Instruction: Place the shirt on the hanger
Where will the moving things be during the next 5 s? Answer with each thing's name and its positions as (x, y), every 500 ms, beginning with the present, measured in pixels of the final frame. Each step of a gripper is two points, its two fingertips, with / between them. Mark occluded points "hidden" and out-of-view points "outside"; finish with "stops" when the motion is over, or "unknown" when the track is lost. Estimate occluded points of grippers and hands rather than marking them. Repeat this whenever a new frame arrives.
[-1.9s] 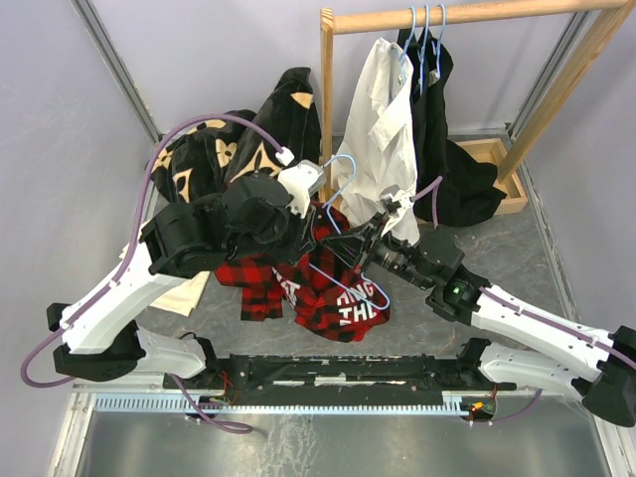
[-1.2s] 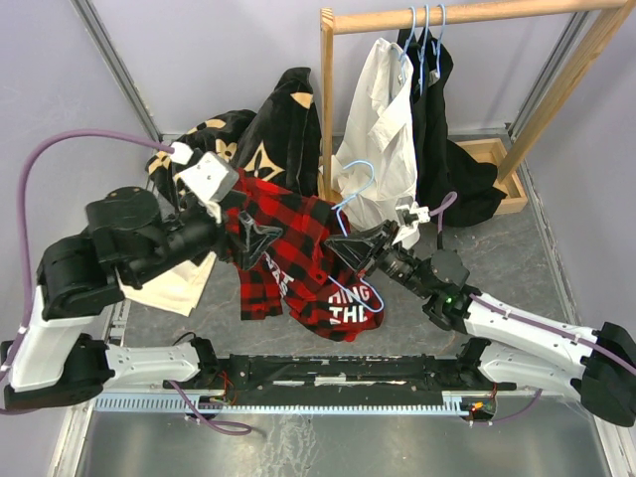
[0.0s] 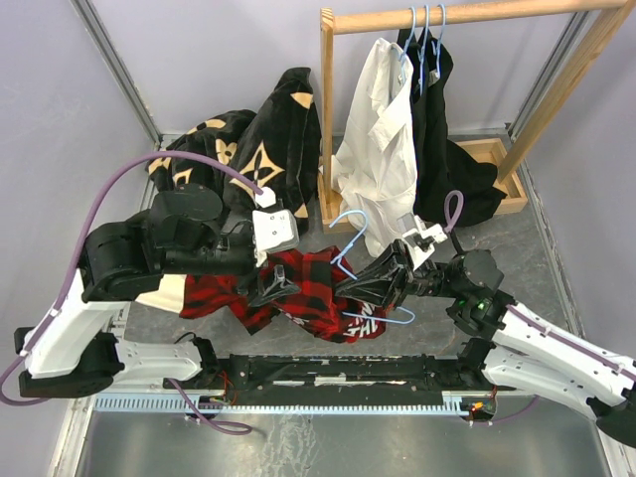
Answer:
red and black plaid shirt: (288, 294) (284, 298) (286, 299) (283, 298) (280, 296) (280, 295) (280, 294) (281, 294) (283, 295) (297, 294) (313, 290)
light blue wire hanger: (338, 279) (339, 282) (338, 284) (324, 282) (309, 267) (298, 256) (301, 256) (309, 265) (315, 269) (315, 270) (315, 259)
robot's left gripper: (295, 251)/(301, 289) (306, 279)/(307, 284) (305, 282)/(305, 282) (292, 284)/(292, 284) (279, 271)/(279, 271) (271, 259)/(271, 259) (270, 256)/(270, 256) (271, 272)/(271, 272) (277, 277)/(277, 277) (272, 279)/(272, 279) (279, 267)/(279, 267)
robot's right gripper: (335, 288)/(335, 288) (333, 290)/(333, 290) (338, 285)/(338, 280) (369, 263)/(381, 244) (395, 265)/(425, 255) (390, 278)/(417, 274) (355, 288)/(375, 286) (343, 285)/(353, 284) (330, 291)/(335, 289) (387, 257)/(387, 257) (419, 238)/(419, 238)

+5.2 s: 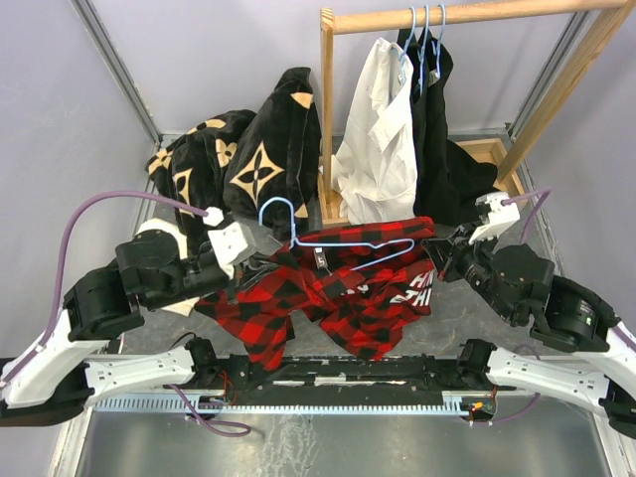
red and black plaid shirt: (318, 288) (320, 280) (297, 271) (295, 272) (295, 277) (295, 277) (296, 277) (297, 290) (309, 305) (315, 309) (319, 311)
light blue wire hanger: (316, 253) (322, 232) (284, 214) (285, 217) (293, 221) (294, 221) (300, 224) (307, 252) (323, 284) (330, 291) (332, 291)
robot's left gripper: (283, 262)/(283, 262) (288, 242)/(288, 242) (256, 220)/(256, 220) (255, 224)/(255, 224) (264, 229)/(264, 229) (264, 229)/(264, 229) (274, 229)/(274, 229) (281, 256)/(281, 256) (305, 289)/(305, 289) (308, 295)/(308, 295) (302, 288)/(303, 294)
robot's right gripper: (424, 238)/(424, 238) (405, 237)/(405, 237) (357, 293)/(380, 266) (372, 249)/(400, 224) (345, 230)/(371, 207) (353, 216)/(353, 215) (310, 239)/(310, 239) (386, 261)/(403, 226) (378, 301)/(386, 263) (367, 319)/(370, 287) (369, 307)/(369, 307)

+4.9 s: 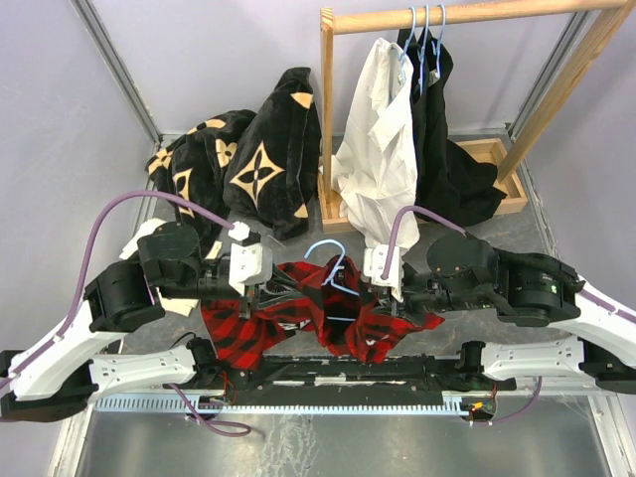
red and black plaid shirt: (316, 310) (325, 312) (327, 308) (319, 300) (316, 283) (319, 276) (338, 242) (368, 231) (372, 284) (367, 295) (365, 296)
light blue wire hanger: (330, 292) (338, 289) (332, 277) (320, 263) (319, 239) (324, 226) (346, 185) (371, 166) (353, 237) (346, 258) (342, 262)
robot's left gripper: (308, 292)/(308, 294) (273, 269)/(278, 291) (254, 238)/(275, 275) (246, 231)/(272, 263) (244, 227)/(276, 251) (237, 218)/(273, 229) (223, 212)/(258, 218) (224, 209)/(259, 217) (222, 212)/(257, 220) (224, 216)/(258, 225) (224, 218)/(259, 226)
robot's right gripper: (367, 306)/(367, 306) (382, 305)/(382, 305) (375, 298)/(375, 298) (358, 286)/(358, 286) (356, 267)/(356, 267) (363, 254)/(363, 254) (384, 220)/(384, 220) (432, 191)/(432, 191) (394, 265)/(394, 265) (388, 282)/(388, 282) (384, 283)/(384, 283)

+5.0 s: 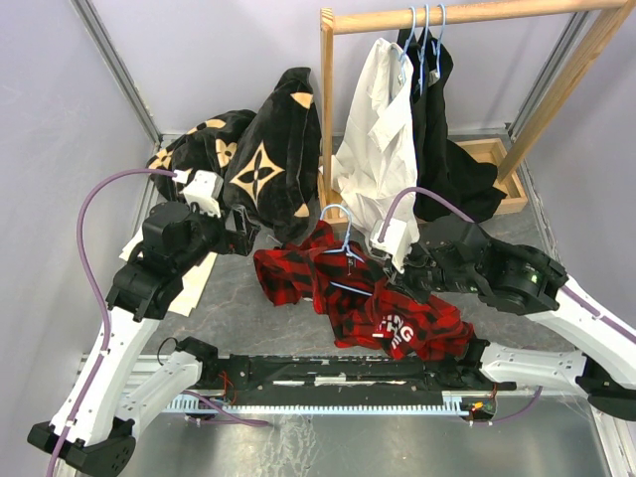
red and black plaid shirt: (365, 296) (367, 294) (369, 293) (373, 287) (380, 262) (437, 270) (445, 284) (442, 291) (438, 296) (434, 297) (437, 280)
light blue wire hanger: (342, 262) (349, 255) (354, 252) (359, 242) (381, 205) (489, 222) (473, 231) (459, 241) (448, 249) (437, 246) (451, 212)
wooden clothes rack: (462, 109) (462, 109) (462, 109) (462, 109) (462, 109) (462, 109) (462, 109) (460, 109) (445, 106) (419, 114) (409, 117)
robot's left gripper: (224, 218)/(259, 226) (225, 218)/(259, 226) (225, 217)/(259, 226) (224, 216)/(258, 226) (218, 201)/(253, 217) (237, 187)/(269, 205) (263, 171)/(293, 183) (311, 145)/(345, 154) (299, 134)/(325, 137) (264, 127)/(290, 127) (261, 128)/(287, 127)
robot's right gripper: (384, 283)/(384, 283) (385, 282)/(385, 282) (395, 273)/(395, 273) (398, 274)/(398, 274) (425, 228)/(425, 228) (537, 247)/(537, 247) (516, 257)/(516, 257) (500, 267)/(500, 267) (494, 273)/(494, 273) (477, 272)/(477, 272) (493, 248)/(493, 248)

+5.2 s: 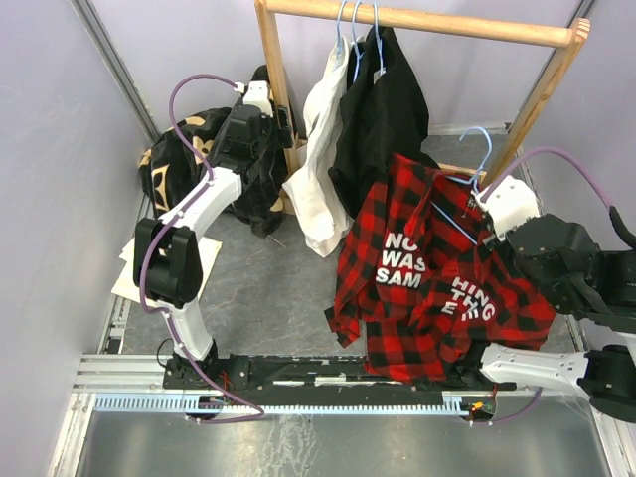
red and black plaid shirt: (439, 273) (472, 247) (469, 221) (451, 241) (443, 218) (442, 193) (442, 172) (440, 181) stops
light blue wire hanger: (459, 198) (517, 177) (502, 146) (443, 161) (457, 130) (460, 100) (465, 73) (472, 86) stops
robot's left gripper: (261, 128)/(288, 128) (260, 129)/(288, 129) (260, 130)/(288, 130) (256, 136)/(287, 136) (237, 151)/(269, 148) (229, 184)/(262, 182) (226, 195)/(259, 193) (227, 204)/(259, 203) (224, 208)/(257, 207) (224, 220)/(257, 219) (224, 227)/(256, 226)
robot's right gripper: (500, 234)/(500, 234) (548, 223)/(548, 223) (545, 189)/(545, 189) (477, 200)/(477, 200) (482, 173)/(482, 173) (482, 137)/(482, 137) (483, 114)/(483, 114) (471, 146)/(482, 145) (485, 188)/(535, 183) (473, 247)/(515, 252) (464, 267)/(494, 286)

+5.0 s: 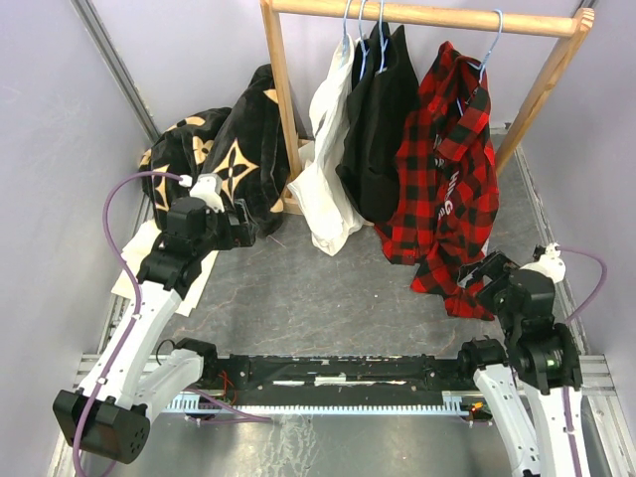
red and black plaid shirt: (442, 183) (442, 181) (441, 169) (438, 149) (438, 134) (445, 121) (444, 121) (449, 151) (444, 161) stops
light blue wire hanger: (472, 87) (472, 87) (470, 86) (467, 80) (465, 72) (472, 60) (466, 60) (478, 69) stops
wooden clothes rack: (414, 113) (414, 113) (414, 113) (414, 112) (415, 107) (417, 99) stops
robot's left gripper: (224, 228)/(256, 226) (224, 231)/(256, 229) (224, 232)/(256, 230) (221, 234)/(253, 232) (217, 238)/(250, 236) (215, 240)/(249, 238) (215, 240)/(249, 238) (216, 240)/(249, 238) (218, 240)/(251, 238) stops
robot's right gripper: (464, 267)/(492, 288) (455, 274)/(477, 300) (435, 267)/(459, 288) (414, 228)/(435, 246) (401, 200)/(420, 219) (404, 151)/(421, 168) (410, 156)/(430, 168) (430, 172)/(459, 184) (433, 229)/(463, 241) (439, 256)/(466, 273) (427, 251)/(450, 270)

